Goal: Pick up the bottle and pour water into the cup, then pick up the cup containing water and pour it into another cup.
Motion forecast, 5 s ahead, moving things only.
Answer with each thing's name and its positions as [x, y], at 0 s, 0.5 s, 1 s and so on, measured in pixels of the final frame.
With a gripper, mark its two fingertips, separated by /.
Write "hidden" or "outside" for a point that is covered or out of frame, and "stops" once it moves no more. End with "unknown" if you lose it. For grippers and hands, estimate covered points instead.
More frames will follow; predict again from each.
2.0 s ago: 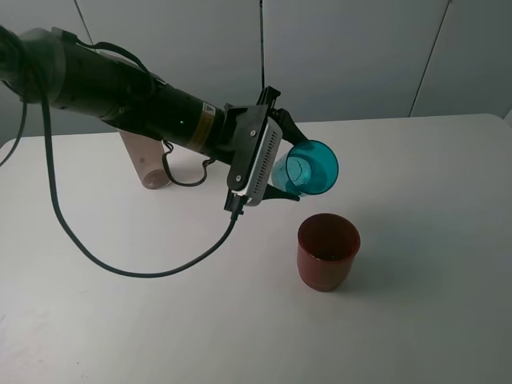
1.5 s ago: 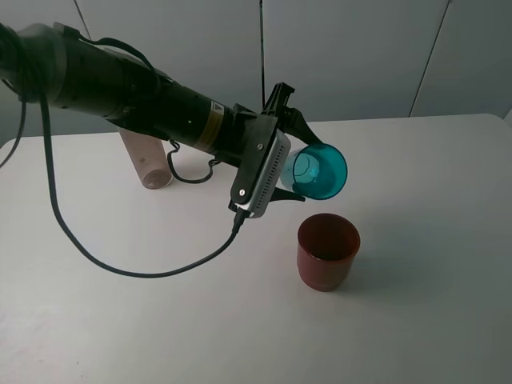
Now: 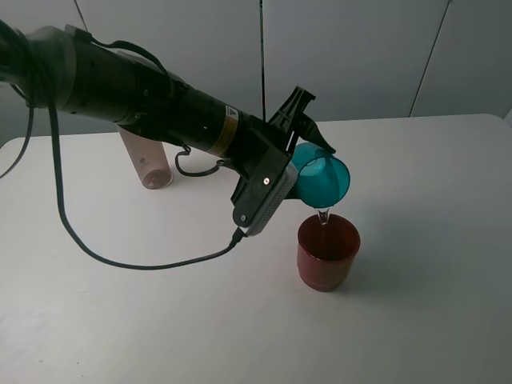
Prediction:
teal translucent cup: [320, 174] [322, 176] [323, 178] [322, 179] [325, 181] [329, 185] [329, 186] [326, 184] [335, 181] [345, 177] [318, 123]
black robot gripper: [310, 201]/[336, 152] [311, 201]/[339, 154] [310, 201]/[342, 157] [307, 199]/[343, 159] [308, 198]/[346, 161] [310, 198]/[353, 167] [308, 195]/[354, 174] [304, 189]/[353, 176] [316, 191]/[359, 165] [329, 194]/[365, 154] [319, 152]/[318, 104]

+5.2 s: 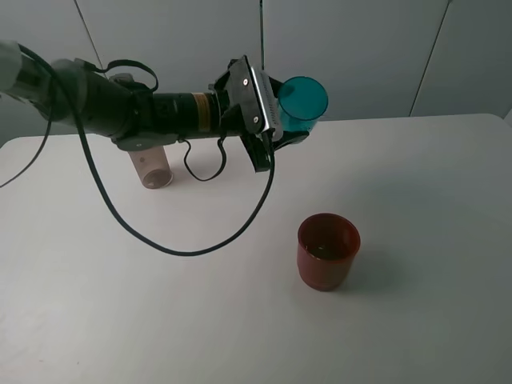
teal translucent cup: [301, 105] [270, 136] [262, 146] [257, 153] stops
black robot gripper: [309, 134]/[294, 89] [285, 151]/[261, 122] [278, 158]/[254, 134] [273, 162]/[250, 142] [273, 163]/[251, 143] [277, 160]/[251, 136] [279, 134]/[252, 107] [275, 48]/[253, 18] outside outside outside

